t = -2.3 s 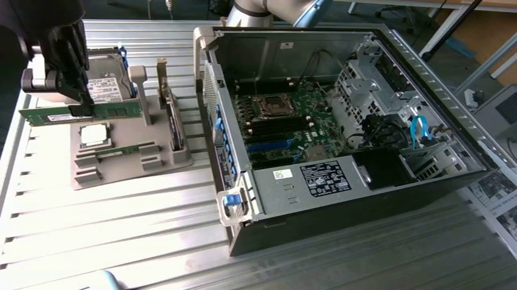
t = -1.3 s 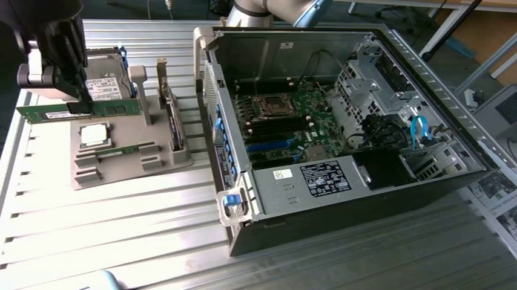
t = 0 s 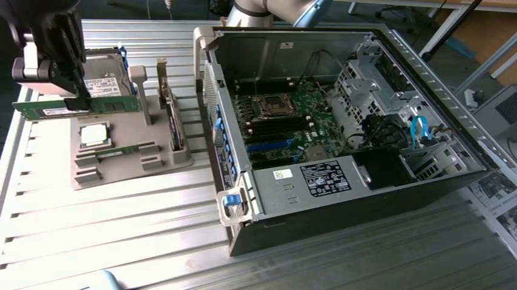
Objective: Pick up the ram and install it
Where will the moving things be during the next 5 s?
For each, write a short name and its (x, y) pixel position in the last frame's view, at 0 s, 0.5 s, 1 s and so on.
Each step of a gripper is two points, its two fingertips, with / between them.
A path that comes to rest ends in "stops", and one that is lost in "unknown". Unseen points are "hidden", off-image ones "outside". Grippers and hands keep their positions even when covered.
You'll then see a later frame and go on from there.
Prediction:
gripper: (83, 103)/(82, 105) (82, 102)/(82, 104) (82, 101)/(81, 103) (81, 100)/(81, 102) (81, 99)/(80, 101) (80, 98)/(80, 100) (80, 98)/(80, 100) (80, 97)/(79, 99) (79, 95)/(78, 97) (78, 93)/(77, 95) (82, 92)/(81, 95)

